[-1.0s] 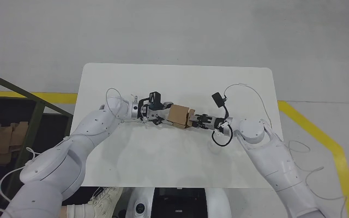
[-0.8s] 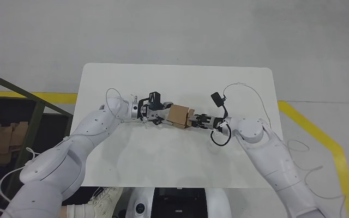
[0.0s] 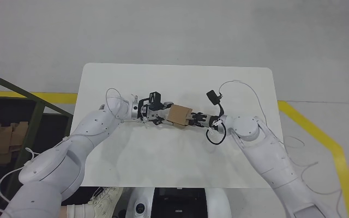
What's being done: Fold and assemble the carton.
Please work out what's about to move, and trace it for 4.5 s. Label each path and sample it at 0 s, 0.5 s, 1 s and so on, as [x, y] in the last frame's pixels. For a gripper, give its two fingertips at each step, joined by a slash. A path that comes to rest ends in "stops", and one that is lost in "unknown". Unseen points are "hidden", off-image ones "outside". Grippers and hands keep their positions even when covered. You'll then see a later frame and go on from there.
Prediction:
robot's left gripper: [174, 105]/[173, 125] [173, 105]/[173, 125] [173, 104]/[173, 124] [174, 104]/[173, 124] [173, 104]/[173, 124] [174, 104]/[173, 124] [171, 100]/[171, 127] [163, 95]/[165, 126] [135, 78]/[145, 105] [115, 62]/[129, 89]
robot's right gripper: [185, 116]/[187, 117] [188, 115]/[190, 117] [188, 116]/[190, 117] [186, 115]/[188, 116] [191, 115]/[192, 115] [185, 116]/[185, 116] [190, 110]/[194, 114] [191, 102]/[201, 108] [208, 89]/[219, 91] [223, 78]/[240, 78]

